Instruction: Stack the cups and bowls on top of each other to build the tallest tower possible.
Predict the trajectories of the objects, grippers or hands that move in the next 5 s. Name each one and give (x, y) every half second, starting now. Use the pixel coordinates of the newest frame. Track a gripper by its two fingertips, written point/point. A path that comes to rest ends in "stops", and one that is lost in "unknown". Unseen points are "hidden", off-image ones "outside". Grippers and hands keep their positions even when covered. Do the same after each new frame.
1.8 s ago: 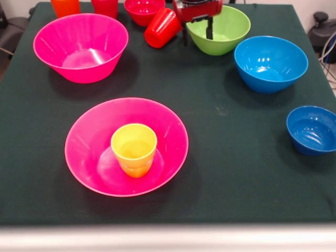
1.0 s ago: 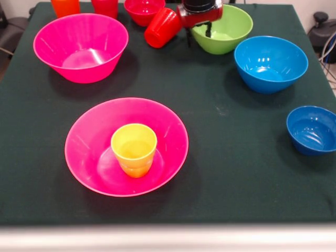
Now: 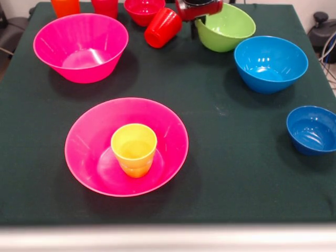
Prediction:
green bowl: (225, 27) (213, 17) (208, 23) (214, 25) (212, 18) (202, 28) (186, 50) (171, 66) (158, 73) (143, 82) (124, 92)
robot gripper: (193, 39)/(203, 29) (180, 23)/(188, 17) (174, 29)/(183, 23) (177, 34)/(187, 27) (174, 30)/(185, 24) (163, 44)/(175, 38) (148, 69)/(161, 64) (133, 86)/(147, 81) (121, 94)/(134, 89) (105, 103)/(119, 98) (87, 114)/(101, 108)

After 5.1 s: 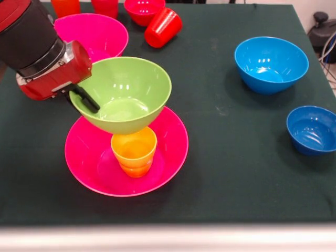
green bowl: (120, 94) (119, 101) (133, 103) (145, 109) (143, 117) (135, 115) stops
robot gripper: (83, 116)/(97, 110) (82, 122)/(96, 117) (96, 125)/(109, 120) (107, 131)/(120, 126) (102, 140)/(116, 134) (94, 138)/(109, 132) (97, 139)/(111, 133) (93, 140)/(112, 132) (90, 142)/(117, 130) (86, 134)/(117, 119) (79, 109)/(110, 93)

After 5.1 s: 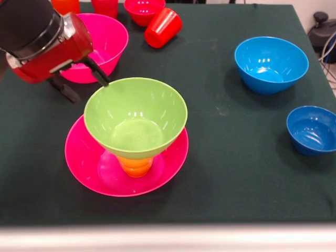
robot gripper: (77, 100)/(107, 83) (69, 89)/(101, 70) (92, 64)/(123, 44) (131, 36)/(161, 14) (162, 17)/(191, 3) outside outside outside outside outside (115, 6)/(140, 3)

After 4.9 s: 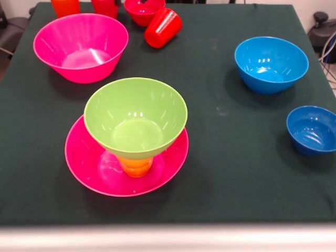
robot gripper: (119, 5)/(144, 2) (109, 7)/(133, 5) (106, 6)/(129, 3) (104, 4)/(127, 1) (104, 3)/(126, 0) outside outside outside outside outside outside

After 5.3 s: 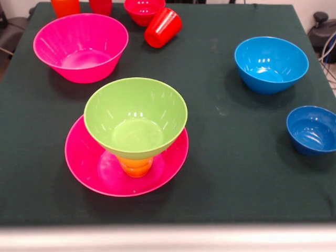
large pink bowl: (81, 47) (81, 47) (81, 47) (81, 47) (81, 47) (81, 47) (81, 47) (81, 47) (79, 45) (78, 41) (79, 38)
robot gripper: outside outside outside (71, 3)/(94, 1) (67, 16)/(90, 14) (68, 18)/(91, 15) (68, 18)/(91, 15) (69, 18)/(91, 15) (70, 18)/(92, 15) (68, 15)/(90, 12) (61, 8)/(83, 6)

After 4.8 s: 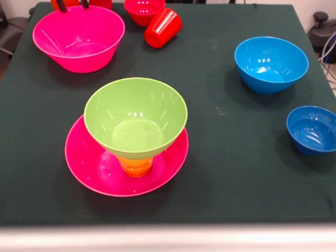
robot gripper: (64, 12)/(86, 9) (56, 3)/(79, 1) outside outside outside outside outside outside (53, 12)/(73, 7) (52, 15)/(70, 9) (52, 16)/(65, 10)

